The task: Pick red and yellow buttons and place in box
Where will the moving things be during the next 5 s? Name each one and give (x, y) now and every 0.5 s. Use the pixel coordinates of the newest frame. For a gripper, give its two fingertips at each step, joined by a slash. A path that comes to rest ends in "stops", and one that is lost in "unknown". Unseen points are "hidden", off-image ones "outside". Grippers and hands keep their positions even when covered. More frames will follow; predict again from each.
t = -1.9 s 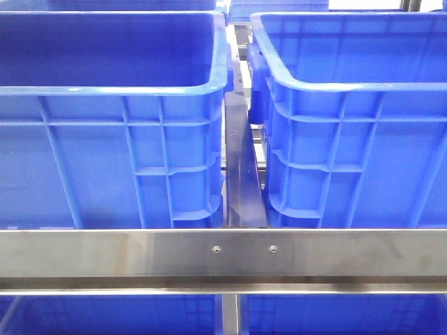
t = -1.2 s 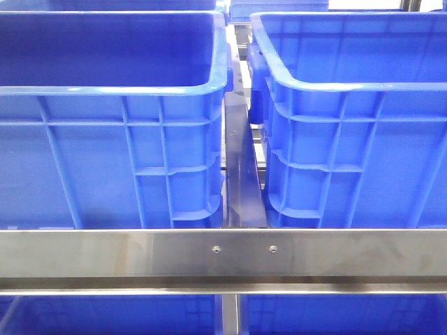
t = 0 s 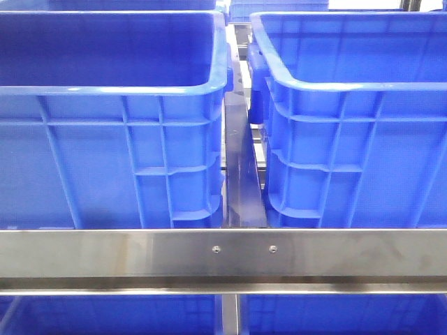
left gripper: outside outside outside outside (0, 29)/(61, 30) (29, 86)/(89, 86) (50, 132)/(107, 131) (60, 146)/(102, 146) (70, 147)/(89, 147) outside outside

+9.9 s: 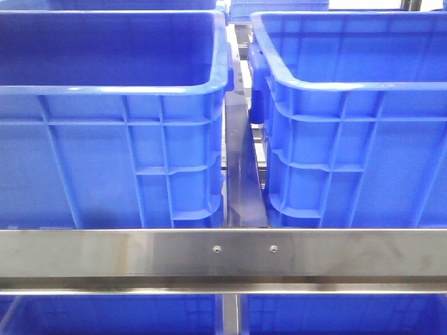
right gripper: outside outside (400, 20)/(427, 25) (379, 59)/(405, 64) (357, 101)/(382, 105) (355, 95)/(388, 99) (379, 28)/(425, 31) outside outside outside outside

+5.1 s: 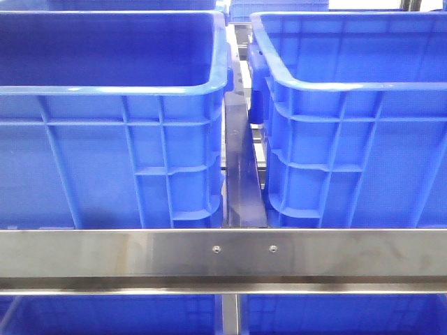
yellow push button: hidden hidden hidden hidden hidden hidden (34, 52) (40, 6) hidden hidden hidden
left gripper: outside outside (0, 66)/(32, 65) (0, 116)/(45, 114) (2, 140)/(48, 138) (8, 137)/(35, 135) (8, 88)/(28, 84) (10, 36)/(31, 27) outside outside outside

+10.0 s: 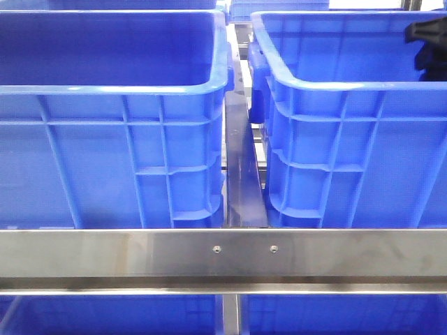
right gripper: (421, 84)/(444, 88) (411, 94)/(446, 99) (401, 105)/(446, 109) outside outside outside outside outside outside outside outside

